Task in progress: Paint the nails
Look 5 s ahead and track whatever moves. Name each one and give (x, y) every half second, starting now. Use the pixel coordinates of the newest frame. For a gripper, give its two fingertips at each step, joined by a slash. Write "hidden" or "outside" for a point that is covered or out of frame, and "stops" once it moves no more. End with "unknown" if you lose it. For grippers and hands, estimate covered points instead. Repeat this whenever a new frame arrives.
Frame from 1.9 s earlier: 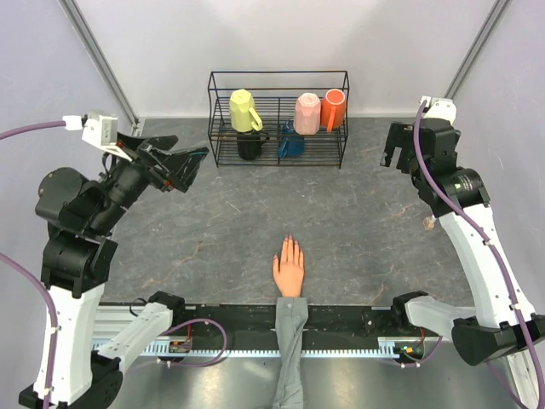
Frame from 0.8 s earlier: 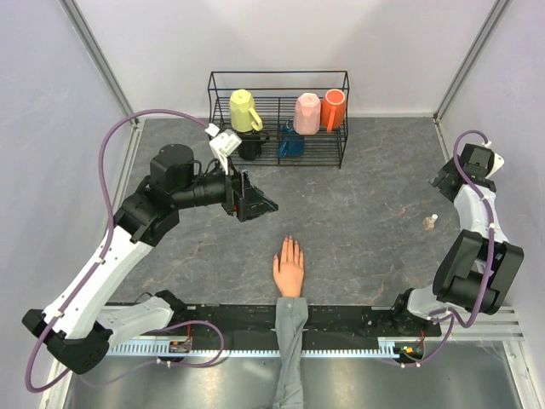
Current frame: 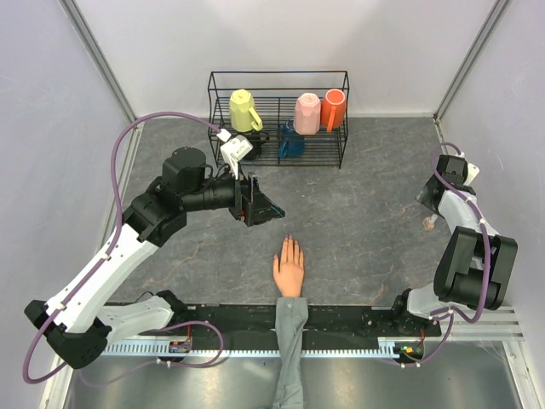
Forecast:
nail polish bottle: (428, 223) (428, 223) (417, 218) (361, 200) (306, 219) (271, 237) (271, 245) (266, 240) (263, 240) (254, 236) (242, 219)
robot's left gripper: (271, 202)/(284, 213) (271, 204)/(284, 214) (270, 207)/(283, 218) (276, 223)/(284, 237) (269, 232)/(272, 254) (262, 226)/(267, 249) (263, 227)/(269, 245) (266, 229)/(270, 247) (268, 234)/(270, 245) (266, 230)/(268, 235) (253, 210)/(257, 214)
robot's right gripper: (427, 203)/(443, 213) (427, 210)/(440, 218) (434, 215)/(434, 215) (346, 180)/(346, 180) (271, 220)/(271, 220) (274, 226)/(274, 226) (271, 234)/(271, 234) (268, 228)/(268, 228) (264, 229)/(264, 229) (253, 229)/(277, 217) (246, 202)/(267, 197)

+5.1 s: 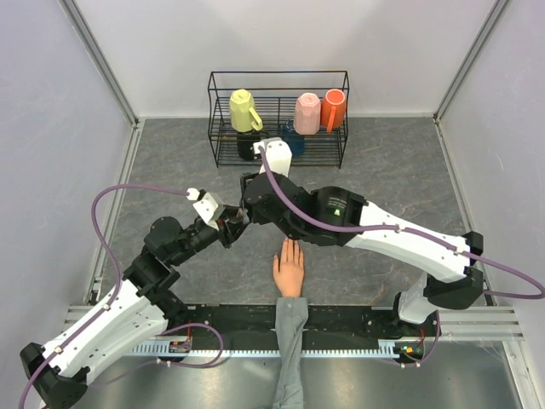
nail polish bottle: (239, 216) (238, 214) (238, 216) (255, 245) (249, 230) (241, 212) (244, 216) (251, 232) (249, 234) (244, 222) (241, 213)
robot's left gripper: (252, 209)/(255, 214) (249, 209)/(253, 214) (249, 212)/(253, 216) (265, 249)/(265, 255) (260, 237)/(261, 243) (253, 206)/(256, 211) (249, 205)/(253, 210) (261, 235)/(262, 241) (262, 262)/(261, 268) (255, 213)/(258, 218) (254, 207)/(257, 212)
robot's right gripper: (243, 202)/(261, 197) (241, 200)/(253, 198) (243, 204)/(247, 203) (255, 236)/(257, 233) (251, 227)/(262, 211) (238, 201)/(257, 194) (245, 198)/(252, 196) (255, 225)/(255, 225) (253, 250)/(253, 250) (246, 210)/(264, 199) (243, 204)/(259, 199)

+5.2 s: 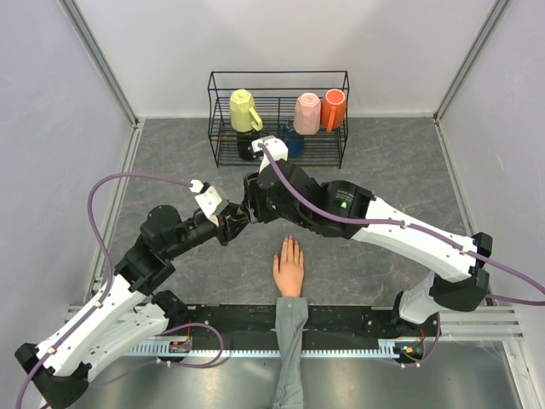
nail polish bottle: (241, 212) (246, 221) (248, 221) (248, 217) (246, 214) (249, 228) (253, 244) (251, 237) (250, 229) stops
white brush cap: hidden hidden hidden (251, 208) hidden hidden (258, 235) (256, 228) (254, 219) (254, 216) hidden
robot's left gripper: (253, 209)/(256, 214) (253, 216)/(256, 221) (269, 257)/(268, 263) (260, 221)/(262, 227) (255, 211)/(258, 217) (255, 215)/(258, 220) (264, 266)/(262, 272) (263, 239)/(263, 246) (258, 229)/(260, 235) stops
robot's right gripper: (244, 205)/(256, 200) (248, 207)/(248, 207) (259, 245)/(259, 244) (259, 213)/(276, 196) (240, 204)/(254, 197) (250, 206)/(250, 206) (253, 253)/(253, 251) (250, 239)/(263, 213) (252, 216)/(264, 204) (251, 220)/(259, 213) (251, 221)/(256, 216)

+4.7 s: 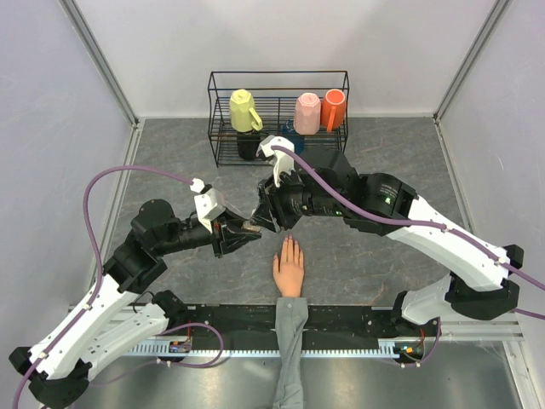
nail polish bottle: (251, 226) (251, 227) (252, 227) (252, 228) (251, 228) (252, 228) (246, 220) (256, 188) (259, 159) (261, 144) (260, 142)
white brush cap: (255, 216) hidden (257, 216) (258, 214) (258, 213) (261, 210) (277, 204) (299, 207) (300, 224) (293, 233) (291, 233)
robot's left gripper: (260, 227)/(262, 233) (260, 229)/(261, 235) (260, 229)/(261, 235) (259, 230)/(261, 236) (259, 230)/(261, 236) (260, 231)/(261, 237) (257, 228)/(259, 234) (260, 184)/(264, 189) (261, 156)/(266, 159) (263, 146)/(268, 148) (261, 145)/(266, 147)
robot's right gripper: (252, 219)/(259, 212) (252, 221)/(256, 217) (254, 217)/(257, 214) (257, 211)/(260, 208) (257, 211)/(260, 208) (259, 209)/(262, 206) (271, 204)/(274, 201) (302, 196)/(306, 194) (299, 225)/(301, 224) (293, 235)/(296, 233) (290, 231)/(292, 229)

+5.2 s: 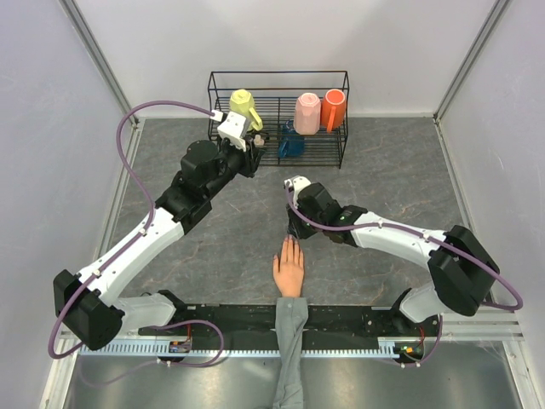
white brush cap: (290, 233) (294, 231) (301, 239) stops
robot's right gripper: (291, 229)/(293, 228) (294, 226)/(297, 225) (303, 237)/(305, 236) stops

